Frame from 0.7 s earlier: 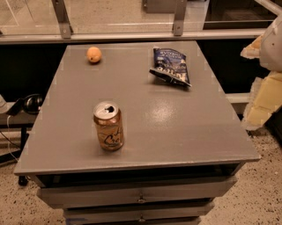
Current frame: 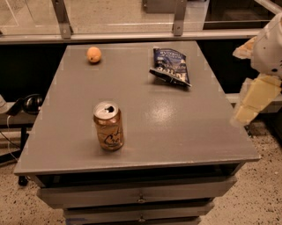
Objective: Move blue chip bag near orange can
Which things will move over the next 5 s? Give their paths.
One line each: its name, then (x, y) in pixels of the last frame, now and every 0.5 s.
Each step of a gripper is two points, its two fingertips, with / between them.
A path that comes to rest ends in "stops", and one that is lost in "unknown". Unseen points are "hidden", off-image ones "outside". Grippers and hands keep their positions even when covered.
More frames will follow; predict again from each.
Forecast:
blue chip bag: (171, 67) (171, 67) (171, 67) (171, 67) (172, 65) (175, 63) (179, 66) (177, 81) (176, 97) (174, 114) (169, 129)
robot gripper with yellow fingers: (234, 54)/(234, 123) (204, 54)/(198, 112) (175, 53)/(162, 102) (168, 48)/(152, 90) (164, 53)/(154, 76) (163, 57)/(159, 66) (169, 55)/(165, 63) (171, 72)/(168, 80) (172, 89)/(170, 98) (175, 105)/(174, 116) (173, 121)/(172, 133)

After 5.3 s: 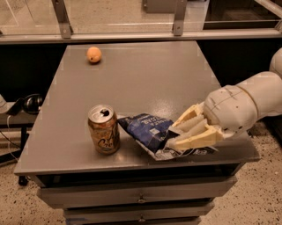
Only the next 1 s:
blue chip bag: (165, 137) (159, 141) (155, 142)
orange soda can: (104, 130) (100, 131) (96, 132)
robot gripper with yellow fingers: (170, 131)/(168, 144) (162, 137)/(164, 156) (150, 135)/(165, 169)

